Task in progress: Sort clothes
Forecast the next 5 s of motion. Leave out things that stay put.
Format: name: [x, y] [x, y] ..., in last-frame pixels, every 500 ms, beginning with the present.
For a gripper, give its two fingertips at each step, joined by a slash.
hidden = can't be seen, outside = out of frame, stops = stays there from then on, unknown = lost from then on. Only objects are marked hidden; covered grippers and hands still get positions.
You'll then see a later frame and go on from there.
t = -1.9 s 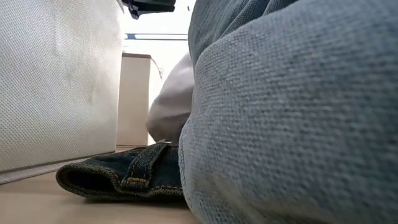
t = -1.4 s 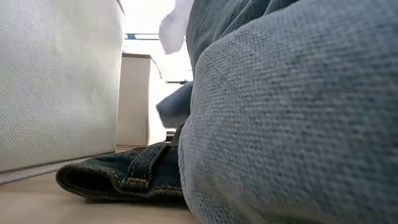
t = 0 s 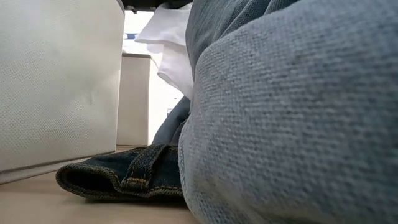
white garment: [180, 47] [151, 36] [127, 28] hidden hidden hidden hidden hidden hidden hidden hidden
dark blue jeans: [174, 169] [174, 169] [174, 169] [174, 169] [174, 169] [174, 169] [174, 169] [174, 169] [174, 169] [174, 169] [178, 160]
left gripper: [208, 7]/[202, 2] [177, 21]/[170, 14] [147, 33]/[142, 26] [129, 44]/[129, 40] [110, 55]/[117, 54] [99, 53]/[112, 53] [111, 67]/[123, 67] [99, 40]/[112, 40] outside [137, 4]/[132, 2] outside

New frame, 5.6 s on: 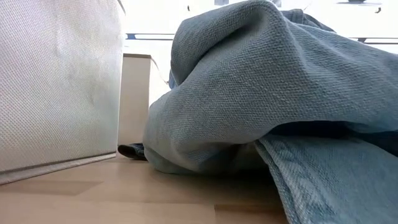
light blue jeans: [280, 110] [280, 110] [277, 112] [275, 114] [279, 111] [294, 97] [296, 89] [271, 83] [205, 50] [217, 58] [233, 64]
left gripper: outside [146, 7]/[141, 4] outside outside outside outside outside outside outside [185, 35]/[185, 29] [180, 37]/[180, 31]

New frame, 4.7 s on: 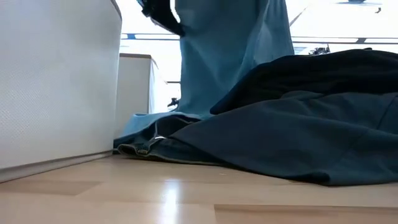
light blue jeans: [224, 62] [241, 65] [258, 67] [266, 63] [267, 61] [267, 63] [267, 65] [252, 73] [236, 80] [221, 87] [218, 77]
left gripper: [185, 35]/[185, 29] [176, 39]/[176, 34] [168, 43]/[167, 38] [167, 43]/[166, 40] [168, 41]/[169, 37] [170, 36]/[171, 32] [174, 30]/[175, 26] outside outside outside outside

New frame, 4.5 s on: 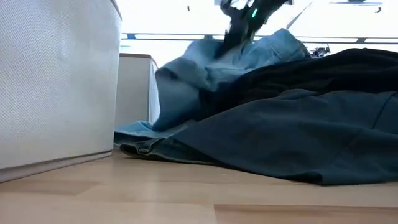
light blue jeans: [221, 87] [218, 77] [216, 66] [217, 63] [220, 65] [223, 63] [228, 63] [228, 62] [228, 62] [228, 62] [195, 48]
left gripper: outside outside outside outside [258, 3]/[255, 0] [264, 3]/[261, 0] [271, 8]/[268, 3] [274, 3]/[271, 0] outside outside outside

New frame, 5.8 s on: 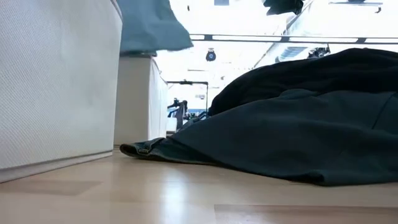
light blue jeans: [143, 25] [139, 29] [135, 33] [135, 44] [136, 59] [137, 65] [137, 67] [127, 81] [123, 85] stops
left gripper: outside outside outside outside [115, 68]/[124, 68] [124, 38]/[141, 35] [150, 34]/[168, 28] [131, 67]/[144, 65] [111, 63]/[123, 63] [101, 56]/[112, 55] [105, 54]/[117, 52]
right gripper: [267, 15]/[264, 5] [267, 16]/[264, 6] [268, 17]/[265, 7] [268, 18]/[266, 7] [269, 20]/[268, 8] [269, 21]/[268, 9] [269, 23]/[270, 13] stops

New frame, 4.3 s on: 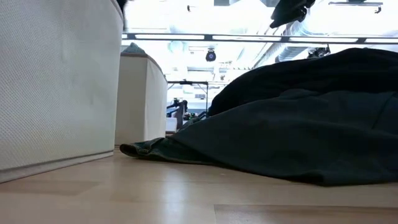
black garment: [314, 80] [314, 80] [314, 80] [314, 80] [302, 83] [224, 39] [227, 55] [224, 55] [225, 61] hidden hidden
dark blue jeans: [183, 148] [183, 148] [183, 148] [183, 148] [182, 148] [173, 148] stops
left gripper: [99, 56]/[111, 56] [104, 55]/[116, 53] [108, 53]/[121, 50] outside [147, 16]/[144, 12] outside outside [208, 5]/[205, 0] [257, 9]/[254, 2] outside outside
right gripper: [270, 27]/[271, 17] [268, 26]/[270, 15] [266, 24]/[269, 13] [286, 64]/[294, 63] [295, 90]/[305, 92] outside outside outside outside outside [250, 3]/[250, 0]

